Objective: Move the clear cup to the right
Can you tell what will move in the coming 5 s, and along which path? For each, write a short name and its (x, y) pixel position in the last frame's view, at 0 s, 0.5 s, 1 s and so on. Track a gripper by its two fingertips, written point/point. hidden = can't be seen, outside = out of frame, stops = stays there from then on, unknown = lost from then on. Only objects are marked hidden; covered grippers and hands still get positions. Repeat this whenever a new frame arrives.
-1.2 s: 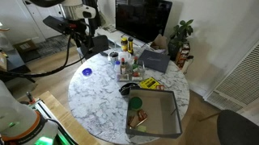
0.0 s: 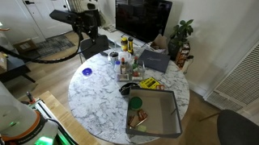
clear plastic cup: (125, 59) (125, 59) (125, 59) (125, 59) (125, 59) (125, 59) (125, 59) (124, 56) (124, 52) (123, 47) (115, 46)
gripper: (95, 45)/(84, 41) (109, 38)/(98, 35) (117, 40)/(110, 37) (120, 41)/(113, 38) (121, 46)/(115, 41) (124, 54)/(121, 49) (126, 56)/(124, 52) (126, 55)/(126, 54) (128, 49)/(128, 49) (128, 41)/(128, 40) (117, 38)/(117, 37)

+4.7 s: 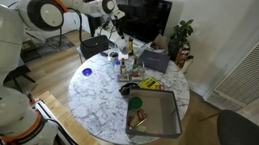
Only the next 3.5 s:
clear plastic cup: (123, 45) (108, 46) (97, 54) (97, 68) (99, 73) stops
gripper: (124, 39)/(124, 38) (110, 38)/(110, 38) (99, 47)/(99, 47) (101, 63)/(101, 63) (102, 67)/(102, 67) (103, 67)/(104, 67) (104, 66)/(105, 65) (106, 59)/(106, 54)

